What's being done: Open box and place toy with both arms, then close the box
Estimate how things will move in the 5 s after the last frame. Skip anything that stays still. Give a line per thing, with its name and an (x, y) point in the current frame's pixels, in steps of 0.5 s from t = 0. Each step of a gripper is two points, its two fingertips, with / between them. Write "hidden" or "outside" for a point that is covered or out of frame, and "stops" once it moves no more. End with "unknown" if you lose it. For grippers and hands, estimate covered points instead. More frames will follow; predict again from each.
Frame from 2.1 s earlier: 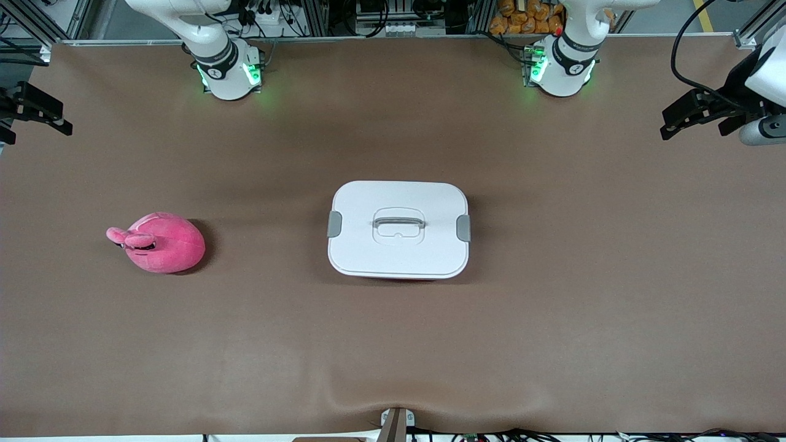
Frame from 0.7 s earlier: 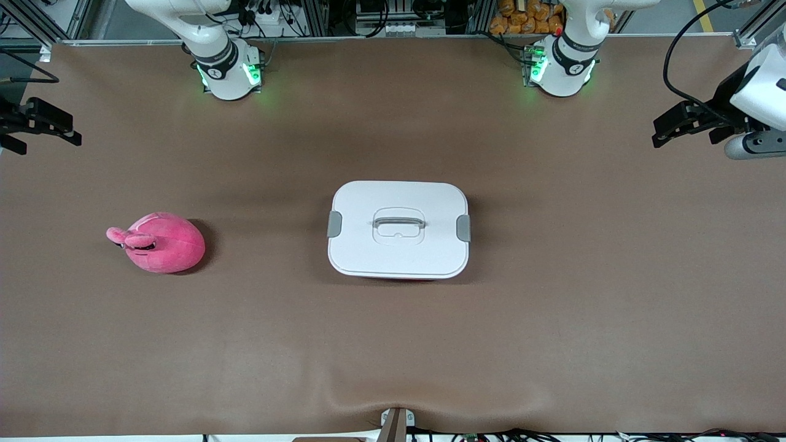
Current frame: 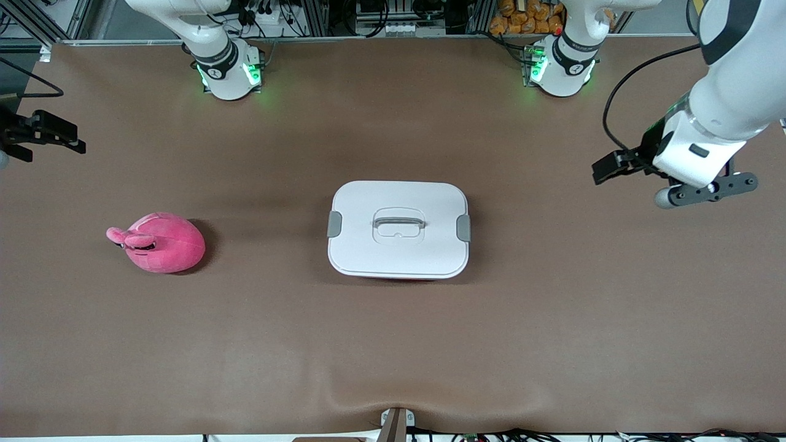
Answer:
robot's left gripper: (602, 184)/(648, 174) (569, 193)/(610, 177) (529, 209)/(564, 185) (480, 223)/(506, 193) (452, 232)/(469, 198) (432, 233)/(443, 198) (415, 234)/(422, 200) (409, 236)/(411, 204) (405, 235)/(406, 208) (399, 230)/(400, 205) (399, 224)/(398, 210)
robot's right gripper: (33, 156)/(82, 149) (30, 156)/(80, 148) (30, 156)/(80, 149) (28, 155)/(77, 149) (27, 155)/(77, 148) (27, 155)/(77, 148) (31, 158)/(80, 151) (34, 161)/(83, 154) (35, 161)/(83, 154) (45, 154)/(91, 147) (50, 155)/(97, 147)

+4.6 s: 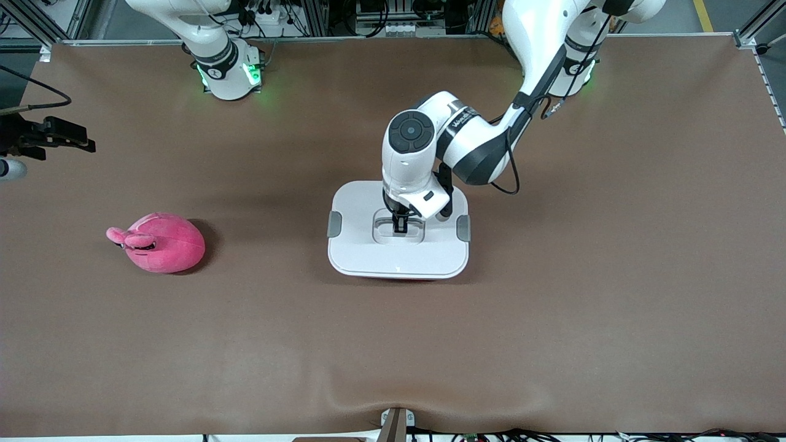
robot's right gripper: (46, 154)/(92, 147) (51, 155)/(97, 148) (67, 169)/(110, 154) (75, 190)/(113, 166) (86, 208)/(118, 177) (103, 225)/(126, 189) (113, 246)/(131, 210) (121, 259)/(135, 222) (128, 263)/(138, 226) (128, 262)/(137, 226) (136, 260)/(143, 225)

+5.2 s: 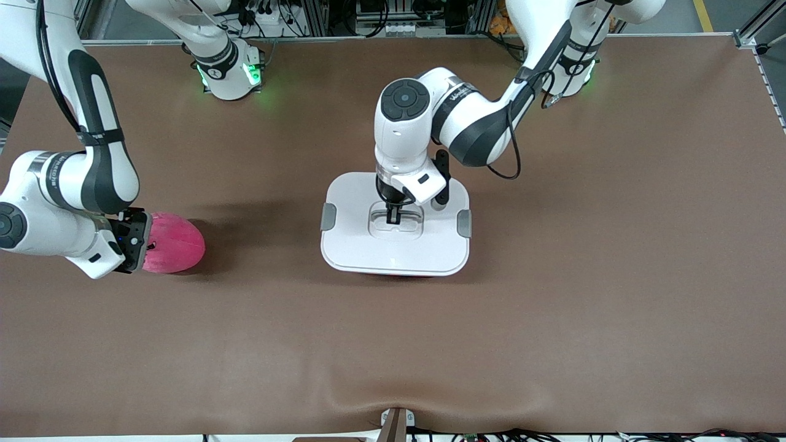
white box lid with grey handle: (395, 225) (404, 223) (434, 221) (483, 223) (535, 229) (565, 227) (577, 224) (583, 229) (589, 234) (591, 239) (592, 245)
pink plush toy: (161, 242) (161, 242) (161, 242) (161, 242) (159, 243) (157, 240) (161, 232) (177, 223) (193, 213) (221, 204) (253, 196)
robot's left gripper: (393, 215)/(394, 212) (402, 212)/(402, 209) (428, 211)/(428, 208) (481, 210)/(481, 207) (534, 221)/(534, 218) (566, 218)/(567, 215) (583, 212)/(584, 209) (595, 218)/(596, 215) (593, 225)/(594, 223) (586, 233)/(586, 230) (591, 238)/(591, 236)
robot's right gripper: (139, 259)/(146, 224) (144, 255)/(150, 227) (149, 248)/(151, 235) (149, 245)/(150, 239) (143, 245)/(144, 240) (138, 242)/(139, 237) (140, 231)/(143, 226) (150, 220)/(152, 216) (173, 208)/(177, 204) (205, 199)/(209, 196) (246, 187)/(251, 185)

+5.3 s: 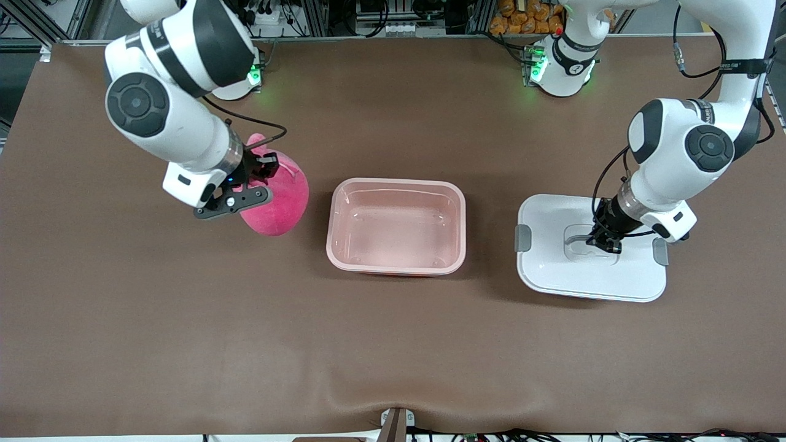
white box lid with grey handle: (592, 248) (596, 250) (601, 252) (602, 251) (604, 250) (610, 246) (618, 240) (614, 238) (605, 235) (590, 231) (582, 225)
pink plush toy: (271, 190) (305, 188) (338, 193) (349, 204) (359, 214) (370, 222) (380, 227) (382, 231) (388, 233) (395, 233) (402, 234)
robot's left gripper: (593, 241)/(593, 238) (595, 243)/(594, 240) (603, 244)/(603, 242) (605, 244)/(605, 241) (605, 243)/(605, 240) (608, 241)/(608, 238) (620, 233)/(620, 231) (617, 231)/(617, 228) (610, 227)/(609, 224) (591, 221)/(591, 218) (584, 218)/(583, 215)
robot's right gripper: (260, 182)/(265, 180) (288, 177)/(294, 176) (327, 185)/(333, 185) (342, 200)/(348, 199) (352, 207)/(357, 207) (362, 211)/(367, 211) (375, 212)/(380, 212) (378, 220)/(383, 220) (388, 227)/(392, 228) (403, 233)/(407, 233) (415, 235)/(420, 236)

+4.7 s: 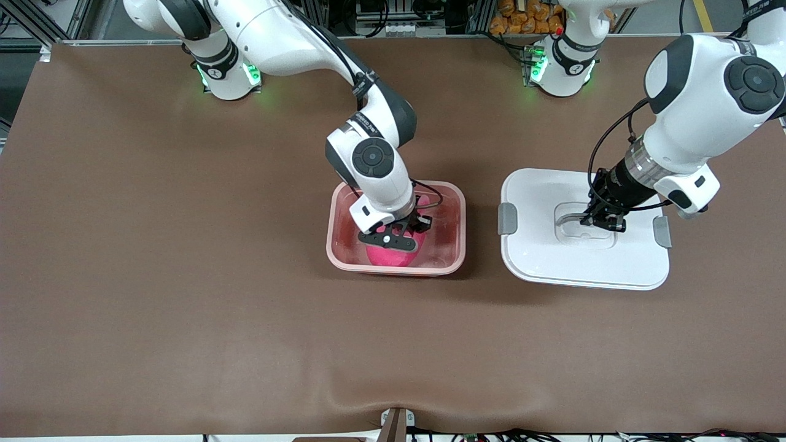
white box lid with grey handle: (585, 230) (581, 223) (581, 218) (582, 218) (582, 219) (582, 219) (583, 219) (581, 219) (566, 223) (539, 227) (504, 232)
robot's left gripper: (588, 220)/(587, 217) (584, 215)/(584, 212) (585, 210)/(585, 206) (586, 210)/(586, 207) (586, 210)/(586, 207) (586, 210)/(586, 207) (586, 210)/(586, 207) (585, 210)/(585, 207) (573, 211)/(573, 208) (546, 223)/(545, 220) (509, 226)/(508, 223)
robot's right gripper: (406, 232)/(411, 233) (419, 238)/(423, 239) (426, 239)/(430, 240) (432, 241)/(436, 241) (422, 237)/(442, 240) (410, 229)/(443, 234) (406, 227)/(440, 233) (407, 222)/(442, 229) (373, 220)/(411, 231) (316, 217)/(355, 231) (281, 214)/(320, 232)

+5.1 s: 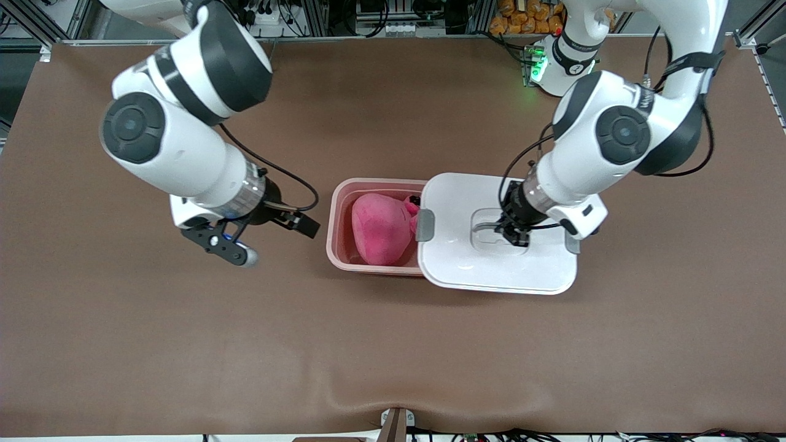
white box lid with grey handle: (497, 233) (460, 233) (430, 233) (412, 229) (402, 229) (395, 227) stops
robot's left gripper: (501, 227)/(501, 224) (462, 226)/(462, 223) (428, 226)/(428, 223) (407, 219)/(407, 216) (397, 221)/(397, 219) (393, 219)/(393, 217) stops
robot's right gripper: (275, 213)/(313, 232) (223, 199)/(264, 215) (175, 187)/(216, 204) (129, 178)/(170, 192) (74, 157)/(113, 175) (57, 136)/(98, 151) (34, 126)/(85, 132) (22, 122)/(78, 122) (22, 116)/(79, 113) (8, 119)/(68, 117) (4, 121)/(64, 119)

